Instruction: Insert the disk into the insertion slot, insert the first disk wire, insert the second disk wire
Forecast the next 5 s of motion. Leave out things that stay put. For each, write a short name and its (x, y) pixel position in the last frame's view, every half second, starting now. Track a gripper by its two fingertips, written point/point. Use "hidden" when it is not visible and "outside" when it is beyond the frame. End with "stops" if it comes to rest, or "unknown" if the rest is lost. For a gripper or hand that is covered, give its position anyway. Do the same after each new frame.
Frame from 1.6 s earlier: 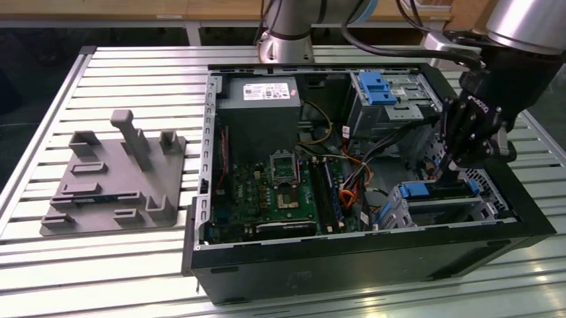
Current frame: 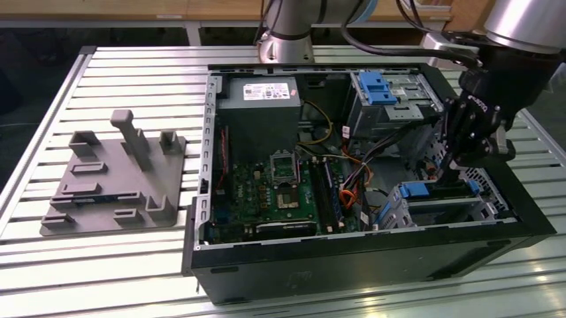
gripper: (444, 177)/(446, 179) (443, 174)/(444, 176) (441, 171)/(443, 174) (440, 170)/(442, 172) (434, 163)/(435, 165) (430, 161)/(431, 163) (429, 160)/(430, 162) (428, 159)/(431, 164) (427, 156)/(433, 166) (428, 154)/(435, 164) (428, 151)/(436, 162)

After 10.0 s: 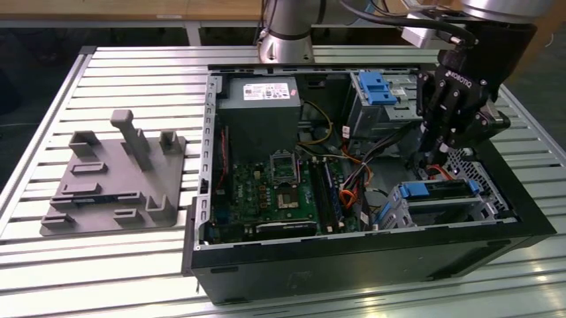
gripper: (424, 151)/(434, 162) (425, 154)/(435, 164) (425, 156)/(435, 167) (424, 157)/(435, 167) (425, 157)/(435, 167) (426, 159)/(433, 166) stops

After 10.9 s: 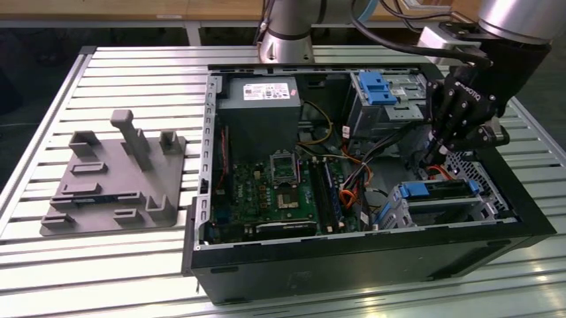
blue SATA data cable connector: (424, 160) (428, 162) (431, 163) (431, 166) (434, 168) (436, 170) (438, 174) (440, 177) stops
gripper: (431, 160)/(432, 162) (433, 162)/(435, 165) (434, 164)/(436, 166) (435, 166)/(436, 168) (437, 167)/(438, 170) (440, 168)/(441, 171) (442, 171)/(443, 173) (443, 174)/(444, 177) stops

